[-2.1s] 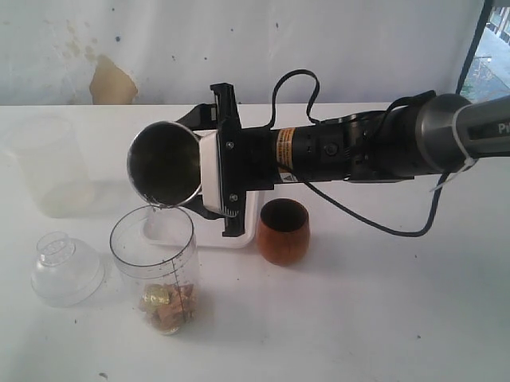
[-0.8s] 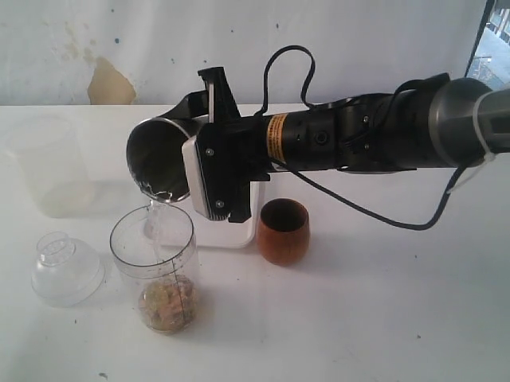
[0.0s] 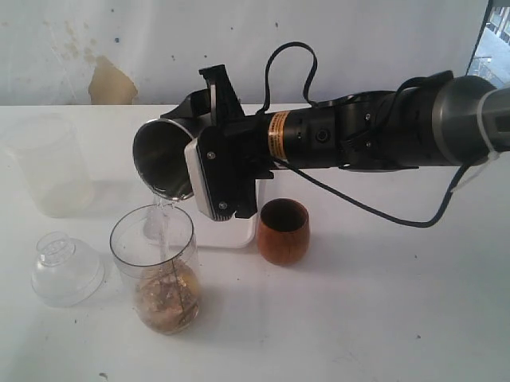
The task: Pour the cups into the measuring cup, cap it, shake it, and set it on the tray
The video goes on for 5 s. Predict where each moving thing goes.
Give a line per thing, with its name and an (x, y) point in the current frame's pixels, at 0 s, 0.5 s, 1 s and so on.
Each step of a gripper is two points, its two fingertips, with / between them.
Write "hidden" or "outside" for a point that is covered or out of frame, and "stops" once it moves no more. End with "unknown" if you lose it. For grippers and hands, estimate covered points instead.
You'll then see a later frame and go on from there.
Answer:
steel cup: (180, 154) (176, 146) (176, 167) (166, 167) (200, 117) (278, 86) (353, 127) (332, 144) (323, 152) stops
robot's right gripper: (180, 177)/(164, 117) (171, 179)/(166, 116) (182, 195)/(159, 138) (179, 193)/(152, 139) (172, 159)/(179, 95) (283, 61)/(318, 28) (323, 125)/(355, 112) (302, 147)/(329, 128) (296, 155)/(321, 136) (292, 154)/(324, 135) (290, 134)/(323, 114)

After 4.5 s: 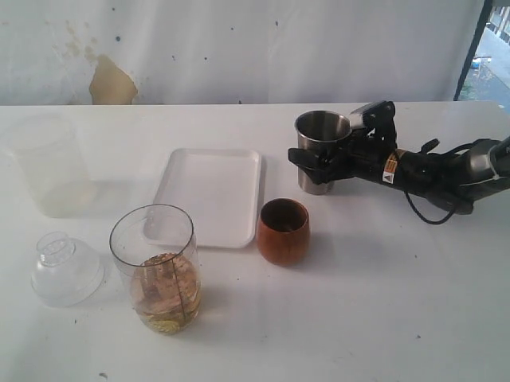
robot's right gripper: (292, 154)/(324, 135) (290, 134)/(323, 114) (298, 68)/(333, 47) outside outside outside outside outside outside outside outside

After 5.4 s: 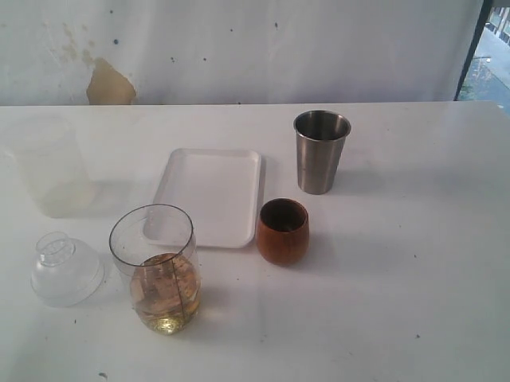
robot's left gripper: outside outside outside outside outside outside/(19, 242) (14, 227)/(67, 241) (32, 230)/(78, 244) (34, 239)/(78, 254) (43, 247)/(77, 259) (46, 243)/(73, 252)

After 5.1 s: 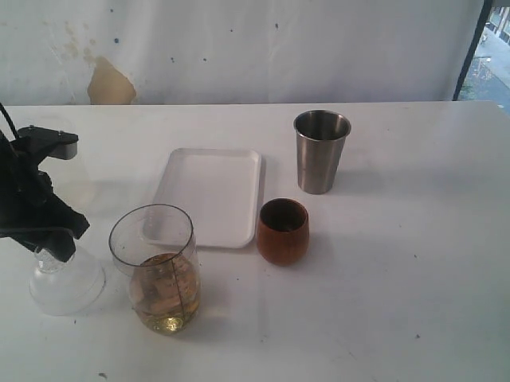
clear domed lid: (66, 277) (62, 279) (61, 279) (52, 267) (39, 248) (54, 211) (109, 181) (138, 198) (136, 215) (137, 221) (148, 217)
robot's left gripper: (44, 245)/(71, 254) (36, 246)/(67, 257) (36, 248)/(70, 260) (37, 255)/(72, 267) (28, 244)/(59, 255) (7, 162)/(45, 173) (70, 152)/(106, 167) (120, 173)/(156, 191) (100, 194)/(136, 213) (113, 193)/(149, 212) (121, 191)/(156, 210)

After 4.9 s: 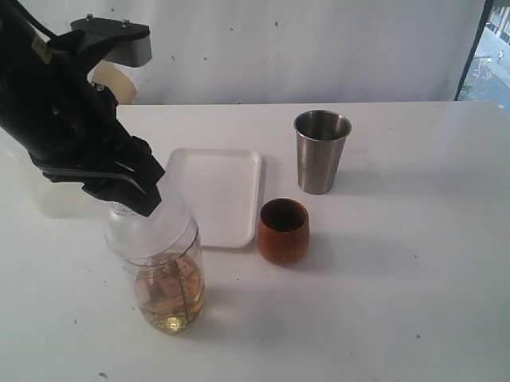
clear domed lid: (147, 218) (152, 215) (154, 214) (156, 213) (158, 211) (162, 206) (168, 208) (167, 209) (159, 207) (166, 210) (169, 210)
clear measuring cup: (162, 268) (165, 267) (168, 268) (172, 268) stops
robot's left gripper: (121, 189)/(156, 209) (127, 188)/(162, 206) (134, 184)/(168, 203) (126, 190)/(160, 210) (133, 183)/(167, 203) (140, 175)/(173, 195) (128, 173)/(162, 194) (127, 174)/(159, 202) (142, 174)/(175, 200) (143, 170)/(175, 197) (150, 178)/(180, 205)

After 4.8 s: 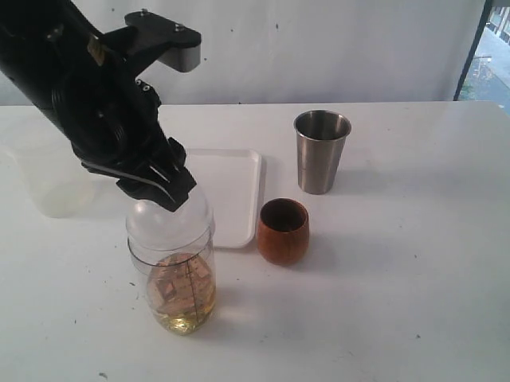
robot's left gripper: (151, 179)/(181, 205) (149, 177)/(180, 204) (145, 177)/(175, 204) (145, 181)/(175, 209) (140, 187)/(174, 219) (137, 195)/(170, 229) (123, 169)/(154, 205) (181, 156)/(181, 157) (162, 182)/(162, 182) (152, 209)/(152, 209) (164, 132)/(164, 132)

